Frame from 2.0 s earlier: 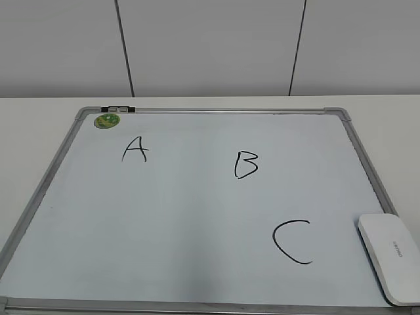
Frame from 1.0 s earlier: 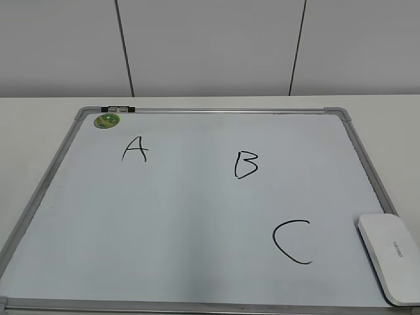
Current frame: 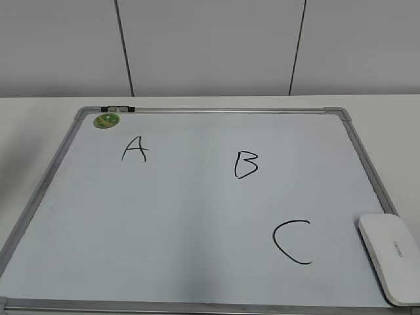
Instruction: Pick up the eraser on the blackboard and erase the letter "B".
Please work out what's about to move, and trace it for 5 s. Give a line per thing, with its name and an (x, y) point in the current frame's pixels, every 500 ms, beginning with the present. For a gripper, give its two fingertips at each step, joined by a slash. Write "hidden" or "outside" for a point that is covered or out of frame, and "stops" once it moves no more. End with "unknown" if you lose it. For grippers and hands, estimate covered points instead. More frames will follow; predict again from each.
robot's left gripper: outside (13, 158)/(41, 157) (31, 161)/(52, 161) (39, 174)/(54, 174) (42, 174)/(52, 174) (43, 172)/(54, 172) (50, 175)/(52, 175) stops

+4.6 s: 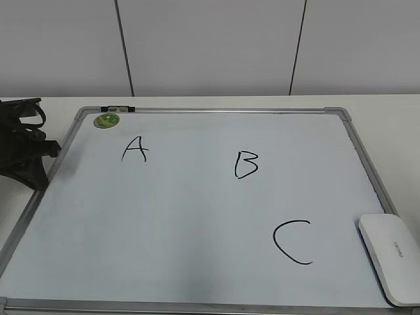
white board eraser: (393, 258) (393, 258) (393, 258) (393, 258) (393, 258) (393, 258) (394, 240) (398, 197) (391, 158) (328, 143) (274, 132)
robot's right gripper: outside outside outside (392, 257)/outside (379, 257)/(419, 253) (372, 264)/(412, 260) (373, 263)/(411, 259) (379, 223)/(418, 219) (379, 153)/(418, 147) (302, 136)/(335, 128) (252, 132)/(280, 123)

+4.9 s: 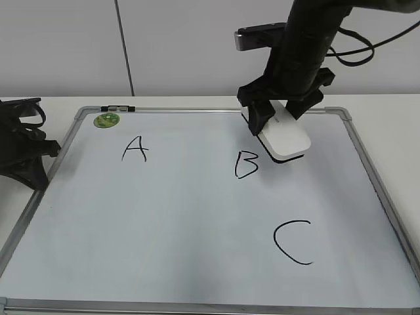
white board eraser: (276, 130) (268, 143) (260, 156) (256, 163) (238, 170) (223, 175) (247, 163) (271, 150) (274, 147) (264, 151) (235, 162)
robot's right gripper: (255, 132)/(284, 123) (244, 147)/(270, 137) (239, 159)/(264, 149) (238, 165)/(262, 155) (220, 171)/(243, 161) (202, 180)/(225, 166) (215, 162)/(237, 148) (251, 148)/(274, 136) (258, 146)/(281, 136) (251, 151)/(274, 142) (215, 165)/(237, 153)

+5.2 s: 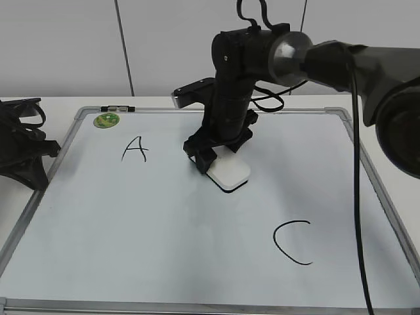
white board eraser: (220, 167) (220, 167) (248, 147) (275, 127) (313, 124) (352, 126) (405, 148) (400, 163) (384, 169) (370, 174) (363, 174)
robot's right gripper: (200, 173)/(223, 159) (202, 171)/(223, 156) (239, 155)/(261, 144) (260, 142)/(284, 131) (270, 83)/(298, 72) (319, 118)/(352, 107) (392, 148)/outside (375, 159)/(411, 161) (360, 157)/(393, 158) (345, 165)/(377, 164) (341, 168)/(372, 168)

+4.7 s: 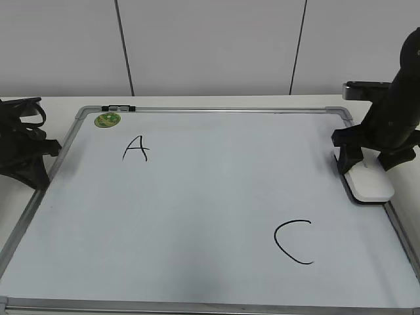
robot's left gripper: (52, 174)/(54, 174) (52, 174)/(54, 174) (52, 174)/(54, 174) (52, 174)/(54, 174) (52, 174)/(54, 174) (52, 174)/(54, 174) (51, 174)/(56, 174) (40, 160)/(65, 158) outside/(26, 80) outside outside
robot's right gripper: (342, 171)/(374, 171) (340, 167)/(372, 167) (341, 170)/(373, 169) (341, 168)/(372, 168) (339, 171)/(371, 171) (336, 165)/(369, 165) (344, 137)/(378, 136) (351, 121)/(386, 119) (383, 67)/outside outside outside

